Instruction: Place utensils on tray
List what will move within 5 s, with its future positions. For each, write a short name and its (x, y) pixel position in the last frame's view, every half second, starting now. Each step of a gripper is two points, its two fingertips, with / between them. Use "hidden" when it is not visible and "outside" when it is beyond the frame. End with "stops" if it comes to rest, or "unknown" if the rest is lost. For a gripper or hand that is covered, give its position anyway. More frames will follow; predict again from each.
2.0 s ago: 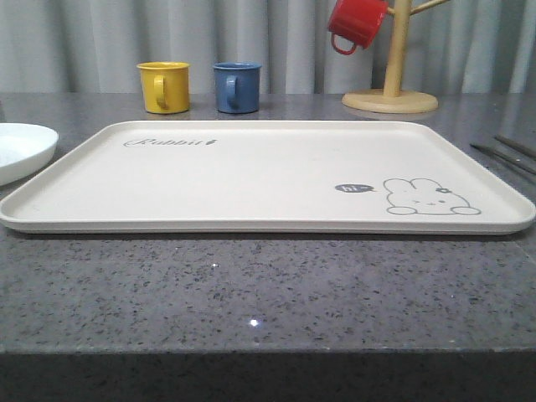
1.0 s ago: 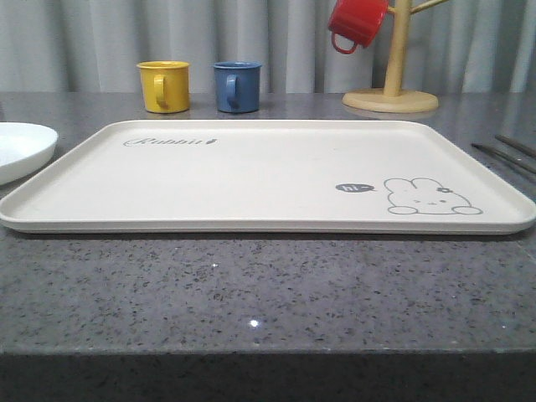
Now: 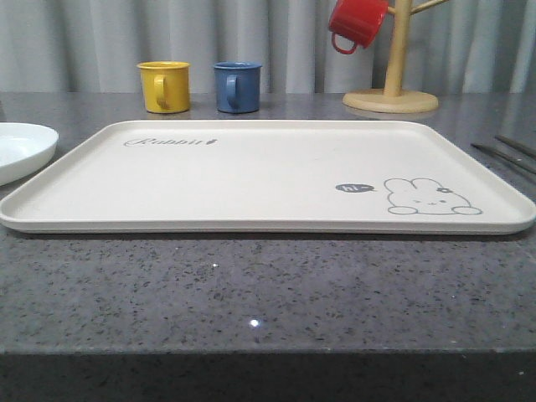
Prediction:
white plate: (23, 152) (23, 152) (23, 152) (23, 152) (26, 140) (34, 109) (126, 149) (166, 170) stops
robot's left gripper: outside outside outside outside outside outside (60, 98)/(61, 98) (100, 136)/(101, 136) (84, 128)/(105, 125) outside outside

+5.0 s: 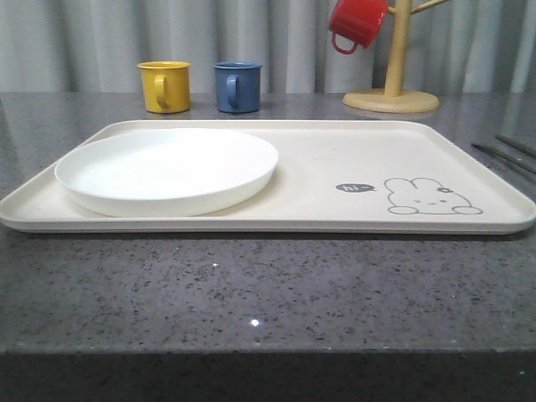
metal fork: (508, 158) (508, 158) (508, 158) (508, 158) (505, 145) (469, 136) (397, 153) (348, 180) stops
robot's right gripper: outside outside outside (531, 165)/outside outside (490, 100)/(498, 100) (381, 134)/(389, 135) (346, 164)/(355, 166) (353, 115)/(385, 118) (533, 21)/outside outside

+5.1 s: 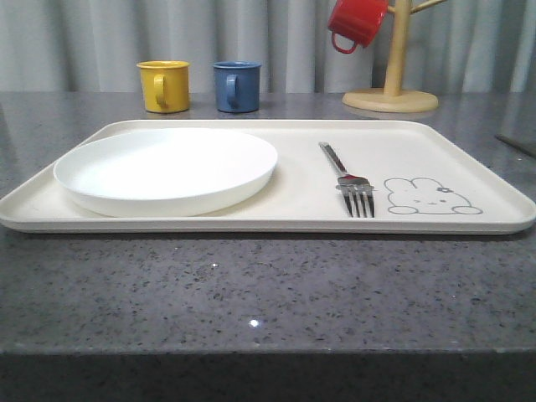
pair of metal chopsticks: (518, 147) (518, 147) (517, 147) (490, 130) (415, 146) (399, 179) stops
robot's right gripper: outside outside outside outside (416, 139)/(433, 144) (399, 164)/(423, 171) (518, 51)/outside outside outside outside outside

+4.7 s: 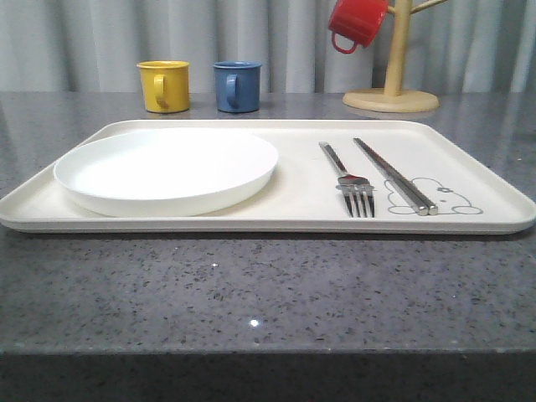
metal spoon: hidden hidden (467, 136) (451, 165) (446, 177) stops
robot's right gripper: outside outside (450, 122)/(458, 124) (434, 159)/(444, 161) (443, 84)/(468, 87) outside outside outside outside outside outside

